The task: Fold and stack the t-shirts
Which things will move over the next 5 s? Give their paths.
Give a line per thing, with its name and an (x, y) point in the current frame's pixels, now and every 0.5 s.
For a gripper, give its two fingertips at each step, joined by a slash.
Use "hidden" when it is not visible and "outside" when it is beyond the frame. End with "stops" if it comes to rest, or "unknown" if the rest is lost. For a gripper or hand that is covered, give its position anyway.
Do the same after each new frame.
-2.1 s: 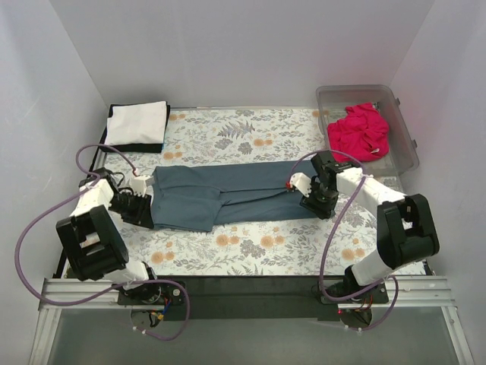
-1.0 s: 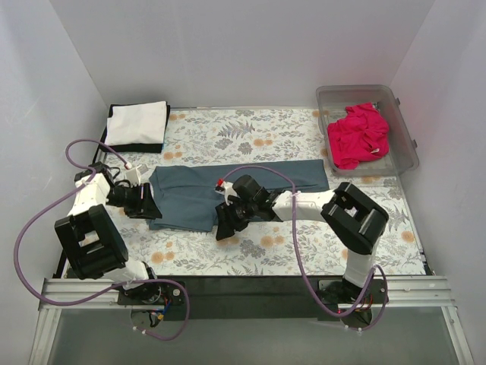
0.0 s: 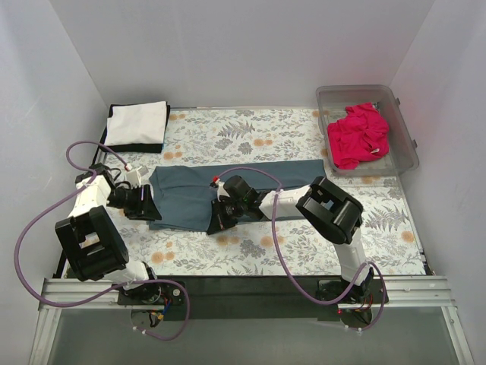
robot's left gripper: (155, 219)/(161, 217) (155, 225)/(161, 223) (155, 228)/(163, 225) (156, 227)/(164, 225) (157, 224)/(163, 222) (158, 219)/(160, 218) (155, 219)/(162, 217) (158, 215)/(160, 215) (154, 189)/(156, 189) (158, 178)/(159, 177) (164, 173)/(165, 172)
robot's right gripper: (208, 232)/(208, 232) (209, 228)/(209, 228) (209, 225)/(209, 225) (207, 219)/(207, 219) (206, 217)/(206, 217) (208, 214)/(208, 214) (208, 213)/(208, 213) (208, 212)/(208, 212) (208, 195)/(208, 195) (210, 193)/(210, 193) (213, 188)/(213, 188)

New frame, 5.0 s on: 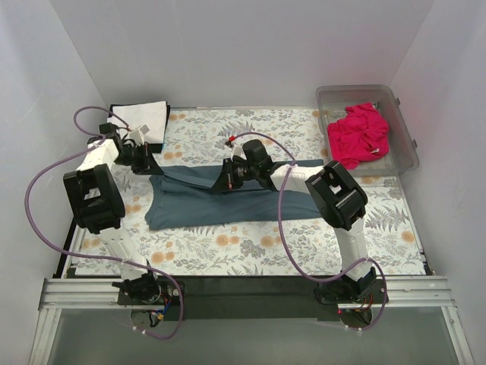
blue-grey t-shirt: (238, 193) (238, 193) (238, 193) (238, 193) (238, 193) (238, 193) (238, 193) (240, 190) (245, 201) stops
robot's left gripper: (163, 173)/(164, 173) (163, 172)/(164, 171) (165, 185)/(166, 185) (159, 191)/(160, 190) (160, 198)/(162, 197) (162, 196)/(165, 195) (181, 204)/(182, 204) (185, 192)/(186, 192) (208, 147)/(209, 147) (210, 156)/(211, 157) (213, 180)/(215, 180)
robot's right gripper: (212, 189)/(212, 189) (213, 190)/(213, 190) (214, 188)/(214, 188) (216, 194)/(216, 194) (217, 201)/(217, 201) (218, 194)/(222, 192) (280, 192)/(281, 191) (295, 205)/(295, 205) (260, 245)/(260, 245) (275, 223)/(275, 223) (274, 234)/(274, 234)

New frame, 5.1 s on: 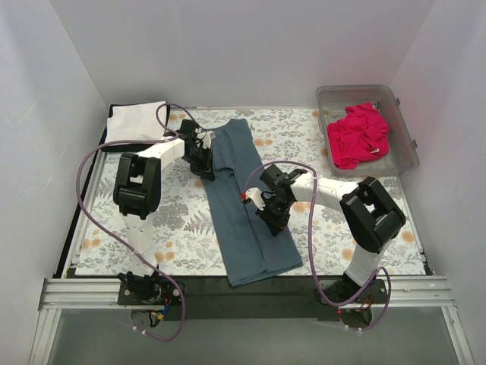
blue-grey t-shirt: (247, 202) (240, 201) (239, 200) (238, 197) (238, 189) (238, 179) stops
robot's left gripper: (214, 179)/(215, 179) (218, 164)/(219, 164) (219, 162)/(220, 162) (218, 180)/(219, 180) (217, 174)/(218, 174) (213, 163)/(214, 163) (180, 117)/(201, 131) (195, 211)/(201, 230) (205, 243)/(205, 259) (208, 238)/(207, 253) (208, 238)/(208, 252)
robot's right gripper: (273, 235)/(273, 235) (259, 228)/(259, 228) (249, 170)/(249, 170) (249, 180)/(249, 180) (248, 170)/(248, 170) (247, 160)/(247, 160) (259, 131)/(274, 107) (281, 246)/(276, 221) (279, 250)/(274, 238) (275, 251)/(272, 243) (275, 250)/(272, 242)

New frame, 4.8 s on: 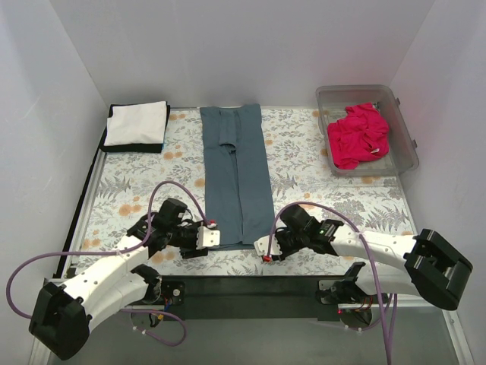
blue-grey t-shirt: (238, 178) (238, 178) (238, 178) (238, 178) (238, 178) (237, 178) (237, 176) (235, 171) (235, 164) (234, 158) (234, 157)
robot's left gripper: (208, 238)/(207, 253) (208, 238)/(208, 252) (209, 238)/(208, 252) (209, 238)/(208, 253) (209, 242)/(208, 256) (209, 245)/(209, 249) (207, 248)/(207, 250) (209, 229)/(209, 231) (206, 187)/(206, 188) (204, 162)/(204, 163) (198, 148)/(204, 160)
robot's right gripper: (274, 250)/(271, 242) (275, 251)/(273, 244) (273, 248)/(271, 241) (274, 250)/(272, 242) (271, 246)/(269, 241) (269, 241)/(269, 241) (271, 245)/(271, 245) (268, 228)/(268, 228) (265, 188)/(265, 188) (259, 158)/(259, 158) (261, 161)/(261, 143)

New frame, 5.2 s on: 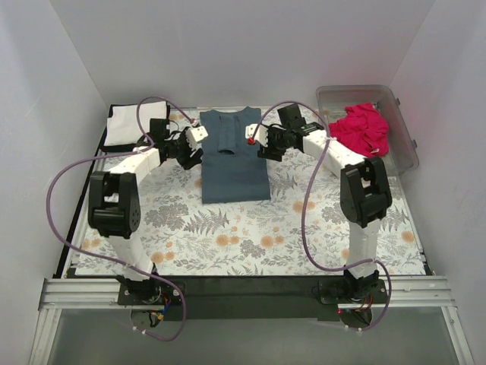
blue-grey t-shirt: (234, 157) (234, 157) (234, 157) (234, 157) (232, 174) (235, 194) (232, 188) (235, 204) (235, 233) stops
robot's left gripper: (196, 149)/(202, 161) (209, 196)/(212, 207) (209, 196)/(212, 208) (211, 198)/(212, 199) (206, 214)/(206, 216) (206, 202)/(207, 204) (207, 176)/(208, 178) (212, 218)/(212, 219) (213, 214)/(215, 226) (233, 218)/(233, 231) (236, 227)/(236, 231)
robot's right gripper: (264, 158)/(265, 142) (261, 201)/(260, 195) (263, 203)/(261, 197) (260, 198)/(260, 198) (261, 219)/(261, 219) (260, 213)/(260, 213) (258, 182)/(258, 182) (262, 211)/(262, 211) (252, 206)/(252, 201) (237, 207)/(238, 206) (236, 213)/(236, 213)

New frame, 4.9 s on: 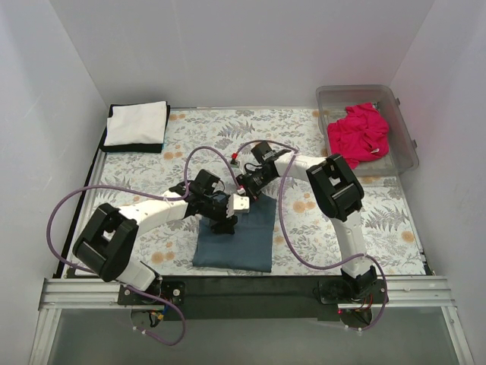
blue-grey t-shirt: (235, 233) (235, 232) (236, 227) (236, 226) (236, 227) (237, 223) stops
robot's left gripper: (235, 223)/(235, 233) (237, 222)/(237, 224) (237, 199)/(237, 201) (236, 204)/(236, 206) (237, 201)/(237, 203) (240, 192)/(240, 194) (239, 190)/(239, 192) (238, 192)/(238, 194) (233, 165)/(236, 176) (208, 186)/(214, 190) (207, 188)/(213, 190)
robot's right gripper: (236, 211)/(236, 210) (236, 215)/(236, 215) (236, 217)/(237, 216) (233, 195)/(234, 194) (235, 208)/(236, 208) (236, 212)/(236, 212) (236, 208)/(237, 207) (249, 175)/(252, 171) (267, 187)/(272, 184) (270, 196)/(277, 193) (267, 200)/(273, 196)

